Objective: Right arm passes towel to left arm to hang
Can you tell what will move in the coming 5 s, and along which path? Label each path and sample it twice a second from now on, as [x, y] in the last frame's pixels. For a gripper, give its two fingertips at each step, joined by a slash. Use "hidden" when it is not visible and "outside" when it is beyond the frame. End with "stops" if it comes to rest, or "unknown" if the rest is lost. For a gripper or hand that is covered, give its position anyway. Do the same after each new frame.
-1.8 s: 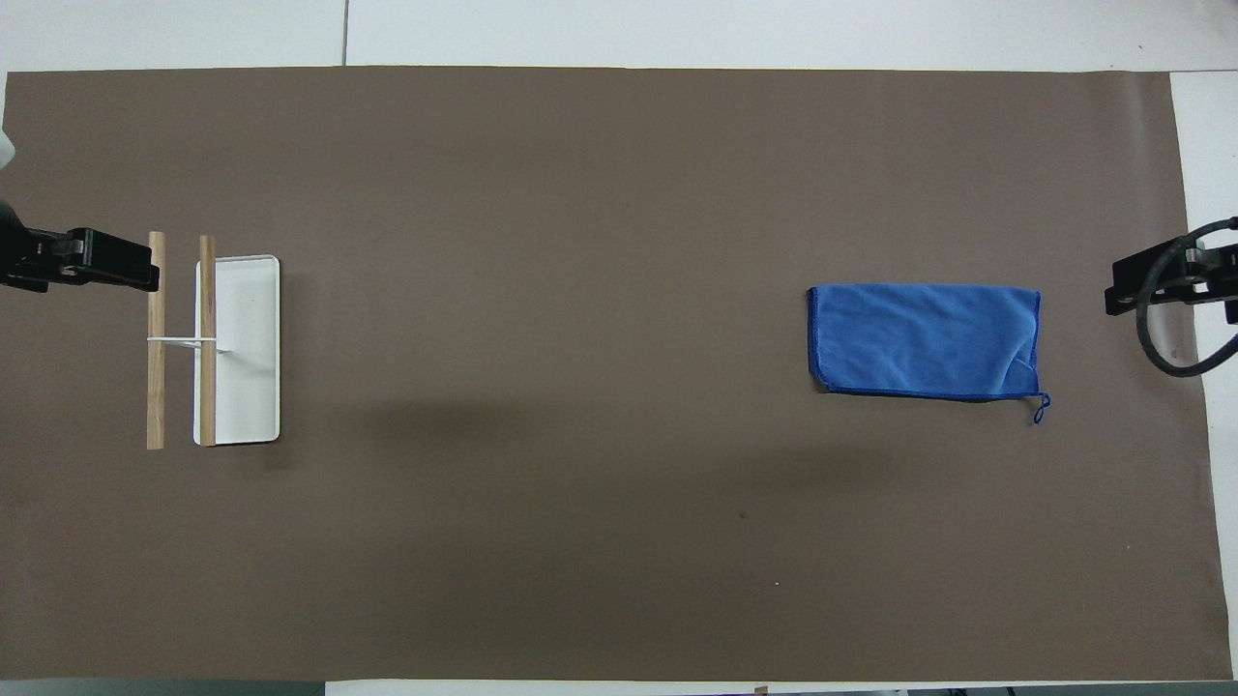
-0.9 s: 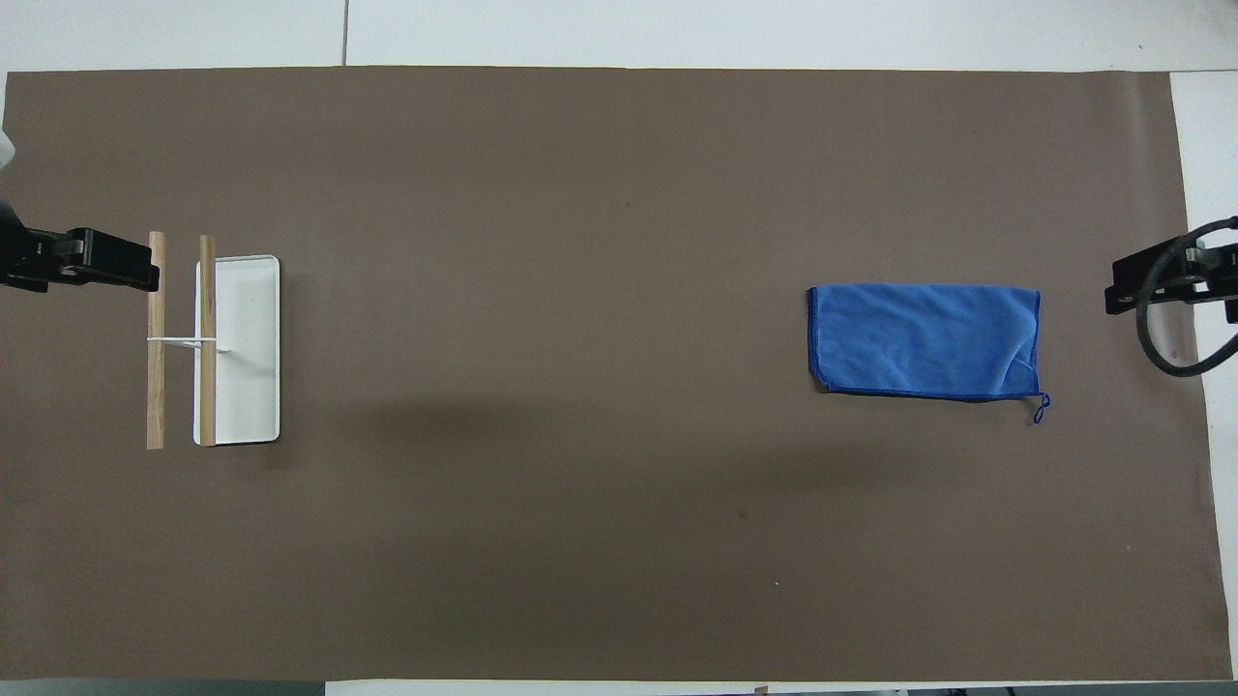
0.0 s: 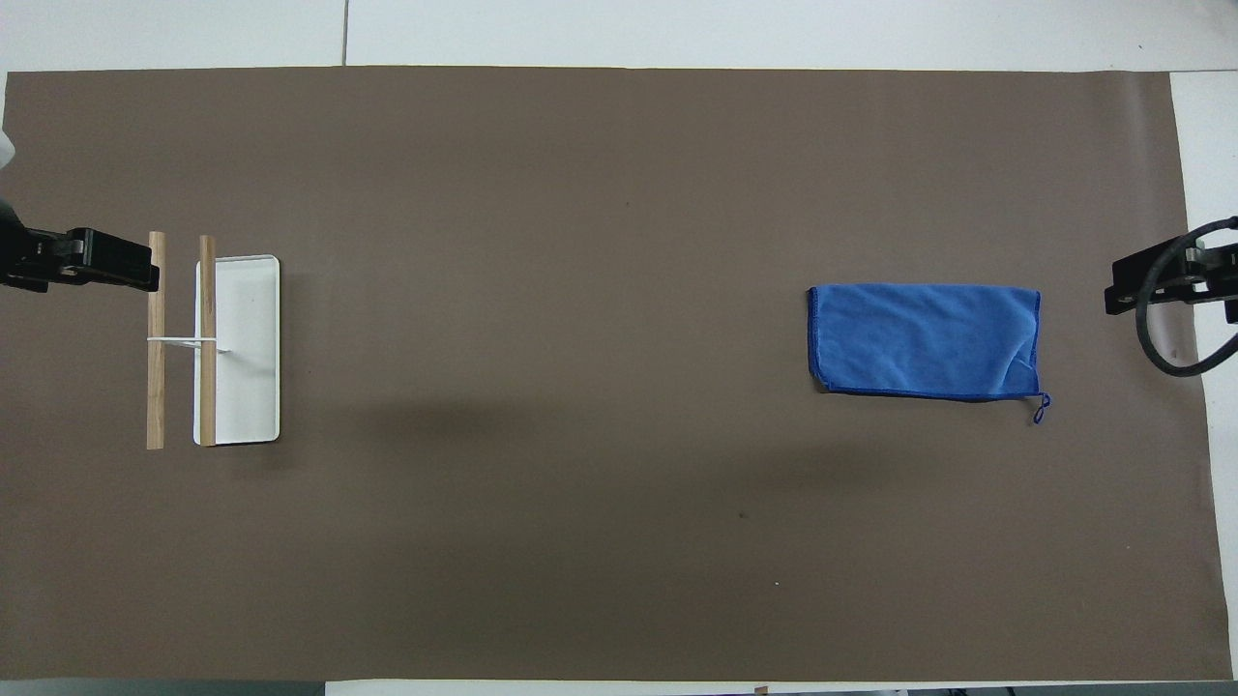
blue towel: [925, 342] [925, 342] [925, 342] [925, 342] [925, 342] [925, 342] [919, 338] [901, 324] [834, 288] [666, 241] [481, 225]
robot's left gripper: [147, 278]/[42, 280] [147, 278]/[42, 280] [147, 278]/[42, 280] [147, 278]/[42, 280] [147, 278]/[42, 280] [147, 278]/[42, 280] [152, 281]/[48, 283] [149, 283]/[45, 286] [143, 282]/[38, 288] [150, 279]/[45, 290] [244, 255]/[160, 285]
robot's right gripper: [1229, 310]/[1115, 302] [1221, 314]/[1109, 306] [1172, 317]/[1070, 308] [1054, 342]/[974, 337] [1008, 338]/[938, 337] [987, 347]/[924, 342] [950, 343]/[931, 342] [923, 326]/[918, 326] [866, 278]/[860, 277] [689, 205]/[685, 200] [512, 183]/[509, 177]

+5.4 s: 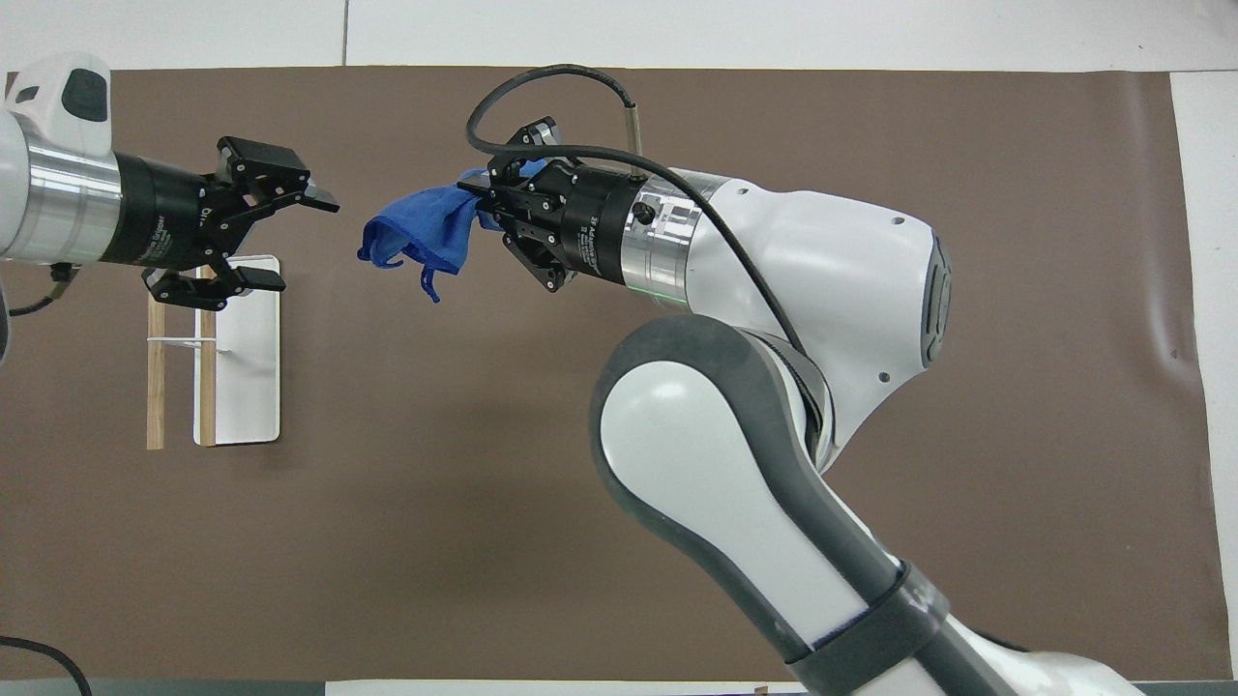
blue towel: [422, 228] [396, 237] [393, 239] [393, 238] [418, 234] [453, 229] [358, 226] [311, 273] [251, 296] [180, 288] [162, 294]
robot's left gripper: [331, 198]/[285, 274] [373, 185]/[369, 279] [377, 181]/[384, 274] [392, 190]/[397, 255] [391, 210]/[391, 213] [375, 204]/[375, 207] [298, 202]/[298, 205] [263, 231]/[262, 234] [176, 241]/[175, 244] [40, 244]/[39, 247] [28, 283]/[28, 286]
robot's right gripper: [467, 192]/[465, 185] [436, 204]/[435, 197] [431, 203]/[430, 196] [432, 205]/[430, 198] [436, 202]/[434, 195] [521, 172]/[506, 114] [769, 171]/[702, 126] [996, 201]/[905, 196] [1214, 259]/[1100, 258] [1222, 309]/[1110, 294] [1221, 317]/[1108, 301]

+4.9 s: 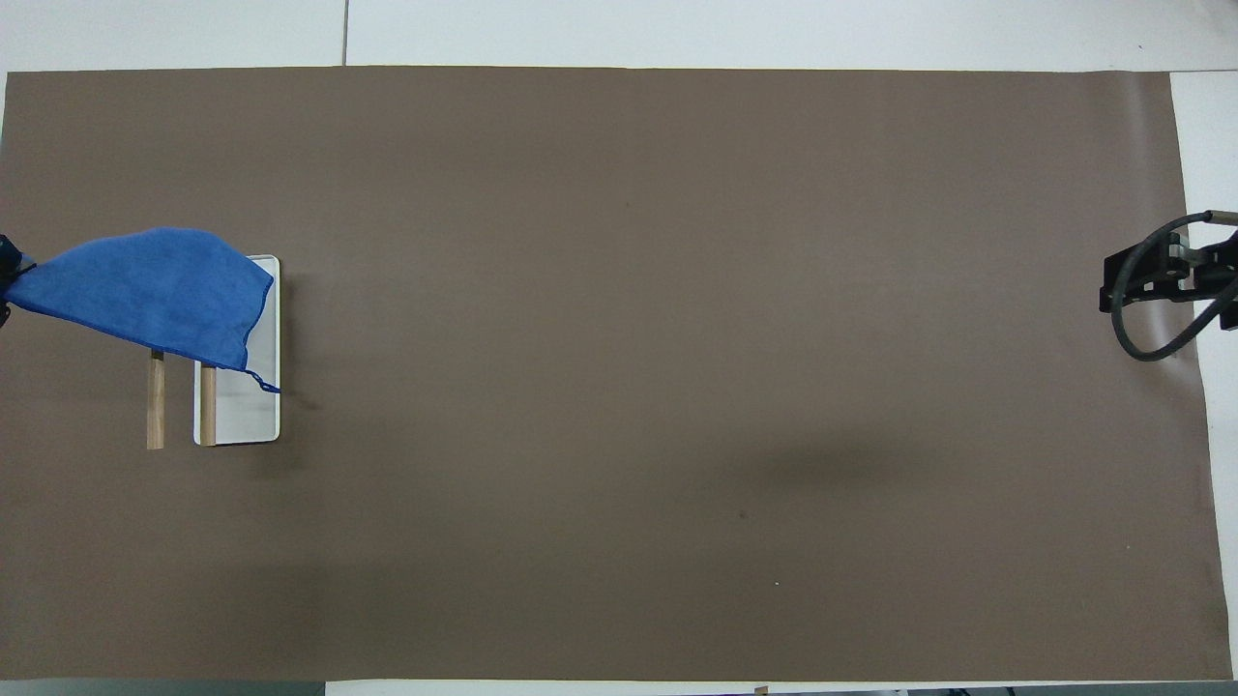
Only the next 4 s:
blue towel: [159, 292] [174, 300] [177, 300] [196, 296] stops
robot's left gripper: [18, 267]/[18, 270] [58, 310]/[57, 313] [68, 300]/[60, 326] [39, 181]/[9, 264] [161, 188]/[87, 239] [167, 222]/[73, 249] [150, 267]/[49, 281] [153, 287]/[52, 299] [146, 289]/[44, 295]
robot's right gripper: [1222, 317]/[1109, 300] [1201, 306]/[1091, 290] stops

